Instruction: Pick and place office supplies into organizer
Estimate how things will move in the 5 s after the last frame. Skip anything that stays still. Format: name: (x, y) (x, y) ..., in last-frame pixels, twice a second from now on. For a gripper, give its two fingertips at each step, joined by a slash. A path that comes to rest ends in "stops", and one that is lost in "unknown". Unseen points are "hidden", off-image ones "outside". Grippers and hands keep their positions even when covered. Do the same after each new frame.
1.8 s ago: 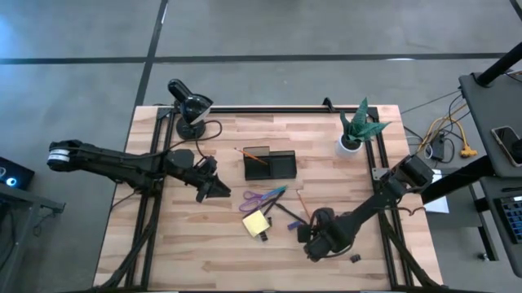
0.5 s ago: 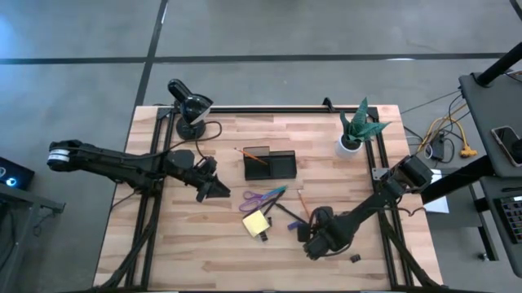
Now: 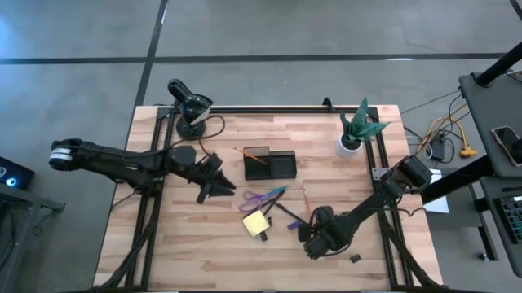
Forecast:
orange pencil: (308, 207) (311, 210) (311, 210) (311, 211) (311, 211) hidden (288, 221) stops
black binder clip: (269, 221) (269, 221) (269, 221) (269, 221) (269, 221) (269, 221) (269, 235) stops
robot's left gripper: (235, 188)/(234, 192) (261, 200)/(258, 206) (287, 207)/(283, 212) (307, 187)/(303, 193) (266, 197)/(265, 199) (250, 188)/(249, 189) (247, 185)/(247, 186) (259, 200)/(259, 201) stops
robot's right gripper: (318, 232)/(318, 232) (319, 235)/(320, 235) (316, 243)/(316, 243) (324, 249)/(324, 249) (324, 220)/(324, 220) (311, 206)/(311, 206) (302, 204)/(302, 204) (319, 226)/(319, 226) (319, 224)/(319, 224) (314, 223)/(314, 223) (315, 221)/(315, 221)

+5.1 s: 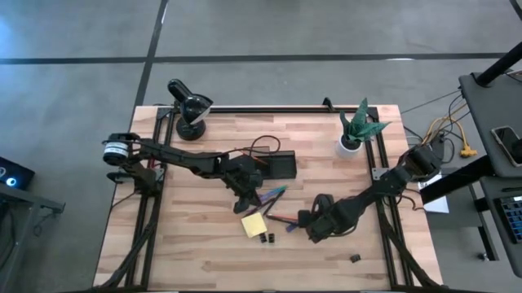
robot's left gripper: (261, 204)/(261, 205) (261, 204)/(261, 205) (260, 207)/(260, 208) (264, 203)/(264, 205) (264, 204)/(263, 205) (264, 203)/(263, 205) (264, 203)/(263, 205) (264, 204)/(264, 205) (267, 212)/(266, 214) (270, 210)/(270, 217) (272, 207)/(273, 214)
robot's right gripper: (315, 221)/(315, 221) (314, 223)/(314, 223) (315, 222)/(315, 222) (314, 213)/(314, 213) (314, 206)/(314, 206) stops

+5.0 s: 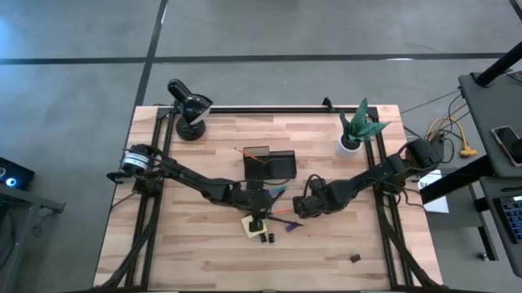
orange pencil: (288, 211) (288, 210) (288, 210) (288, 210) (288, 210) (287, 206) (286, 203) (285, 199) (258, 165) (243, 147) (249, 152)
robot's left gripper: (272, 207)/(273, 214) (271, 210)/(271, 217) (271, 210)/(271, 217) (273, 209)/(274, 216) (273, 209)/(274, 215) (272, 209)/(272, 214) (271, 211)/(271, 212) (264, 198)/(264, 199) (228, 158)/(228, 159) (221, 136)/(220, 137) (232, 139)/(232, 139)
robot's right gripper: (311, 206)/(311, 206) (311, 206)/(312, 206) (311, 206)/(311, 206) (312, 206)/(312, 206) (312, 207)/(312, 207) (312, 207)/(312, 207) (312, 207)/(312, 207) (322, 188)/(322, 188) stops

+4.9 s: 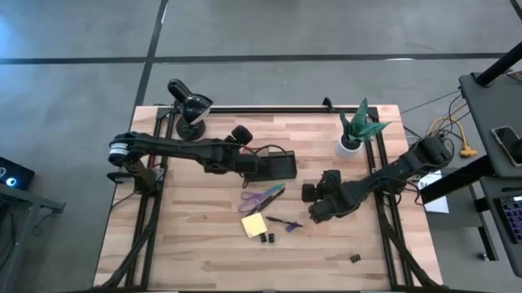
robot's left gripper: (232, 141)/(232, 141) (223, 135)/(223, 135) (226, 147)/(226, 147) (237, 150)/(235, 152) (232, 145)/(228, 153) (214, 178)/(216, 189) stops
robot's right gripper: (318, 187)/(318, 187) (318, 187)/(318, 187) (319, 187)/(319, 187) (319, 187)/(319, 187) (309, 195)/(309, 195) (295, 219)/(296, 217) (284, 229)/(285, 221) (280, 228)/(282, 221) (291, 219)/(293, 211) (300, 220)/(301, 213) (299, 222)/(300, 215)

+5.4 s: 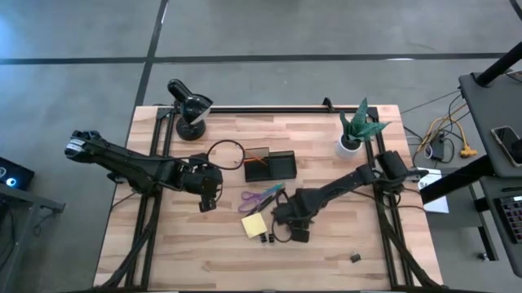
black pen: hidden hidden hidden hidden (282, 157) (278, 151) (274, 145) (270, 146) (266, 151) (262, 156) (261, 157)
robot's left gripper: (219, 179)/(221, 188) (219, 178)/(221, 188) (218, 178)/(221, 188) (212, 176)/(215, 185) (205, 171)/(209, 180) (203, 173)/(207, 181) (205, 174)/(209, 182) (206, 172)/(210, 180) (210, 173)/(214, 181) (212, 175)/(216, 183) (214, 181)/(218, 189)
robot's right gripper: (300, 224)/(301, 219) (299, 217)/(299, 215) (299, 213)/(299, 213) (291, 188)/(291, 188) (285, 148)/(284, 147) (280, 138)/(280, 137) (277, 141)/(276, 140) (270, 143)/(269, 142) (270, 147)/(269, 146) (269, 154)/(263, 149) (276, 207)/(273, 198)

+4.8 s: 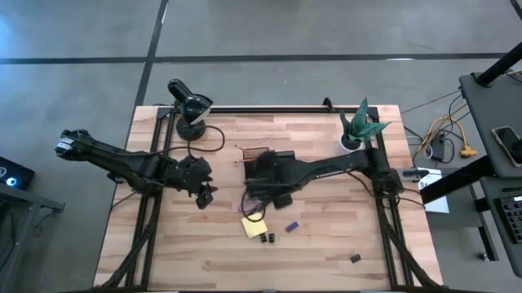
robot's right gripper: (271, 180)/(268, 171) (276, 215)/(271, 208) (280, 201)/(277, 195) (279, 200)/(276, 195) (278, 200)/(275, 195) (278, 199)/(277, 197) (278, 193)/(277, 192) (275, 174)/(274, 174) (272, 140)/(271, 140) (273, 139)/(273, 138) (271, 146)/(270, 146)

